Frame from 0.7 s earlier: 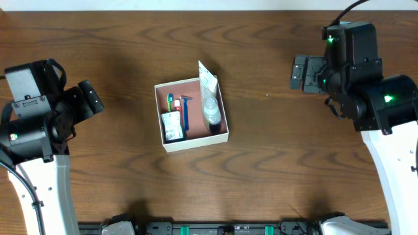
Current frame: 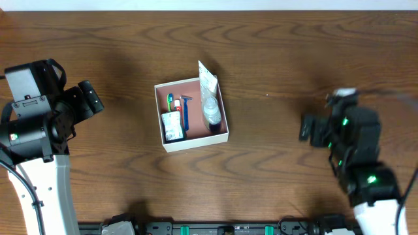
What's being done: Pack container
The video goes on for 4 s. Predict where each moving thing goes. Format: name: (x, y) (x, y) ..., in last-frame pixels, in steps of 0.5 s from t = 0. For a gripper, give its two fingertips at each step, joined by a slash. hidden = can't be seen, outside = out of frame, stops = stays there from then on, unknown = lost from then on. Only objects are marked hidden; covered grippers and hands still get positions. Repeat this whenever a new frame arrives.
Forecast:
left gripper: (99, 103)/(97, 99) (99, 103)/(97, 99) (99, 103)/(97, 99) (99, 103)/(97, 99) (108, 117)/(94, 116) (122, 140)/(91, 144) (132, 152)/(98, 158) (135, 157)/(101, 163) (135, 157)/(101, 163)
right gripper: (304, 116)/(340, 120) (295, 137)/(331, 138) (290, 149)/(325, 149) stops

